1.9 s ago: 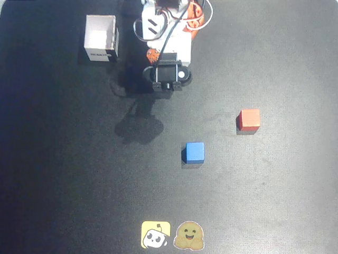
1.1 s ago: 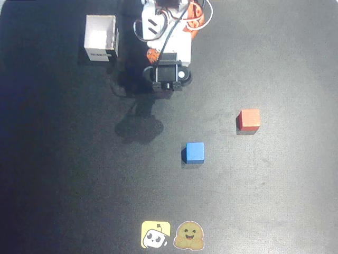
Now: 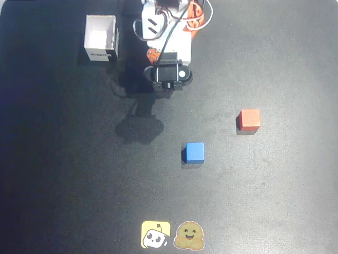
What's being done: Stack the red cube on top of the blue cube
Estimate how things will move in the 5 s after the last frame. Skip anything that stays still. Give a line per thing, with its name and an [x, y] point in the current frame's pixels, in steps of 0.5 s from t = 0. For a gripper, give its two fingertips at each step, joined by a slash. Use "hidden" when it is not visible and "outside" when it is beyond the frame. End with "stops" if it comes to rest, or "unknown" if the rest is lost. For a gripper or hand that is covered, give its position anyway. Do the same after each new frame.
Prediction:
gripper: [174, 84]/[174, 84] [176, 96]/[176, 96] [175, 120]/[175, 120] [213, 125]/[213, 125] [256, 143]/[256, 143] [269, 154]/[269, 154] [260, 144]/[260, 144] [257, 151]/[257, 151] [249, 127]/[249, 127] [255, 123]/[254, 123] [254, 120]/[245, 121]

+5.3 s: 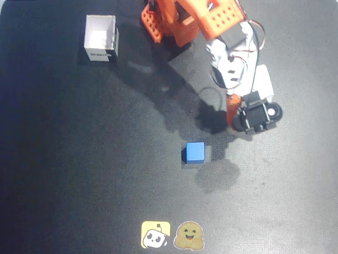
red cube: hidden hidden [249, 120] [249, 120] [241, 113] [217, 107] [200, 115] [193, 129] [192, 139] [194, 146] [196, 150]
gripper: [262, 119]/[244, 124] [263, 122]/[244, 126] [260, 120]/[242, 123] [259, 118]/[248, 119] [252, 109]/[241, 109] [225, 110]/[214, 110] [209, 111]/[198, 109] [202, 130]/[191, 128] [201, 140]/[190, 139] [203, 145]/[191, 144] [207, 153]/[196, 151]

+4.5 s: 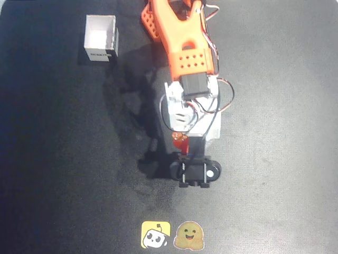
red cube: [194, 146] [196, 150] [199, 154] [198, 151] [197, 149] [196, 146] stops
gripper: [203, 145]/[191, 144] [207, 153]/[196, 151] [207, 154]/[196, 153] [207, 155]/[196, 154] [206, 149]/[195, 148] [205, 147]/[194, 145] [207, 146]/[185, 144] [213, 150]/[188, 148] [199, 123]/[198, 123] [185, 101]/[184, 101] [181, 97]/[181, 97]

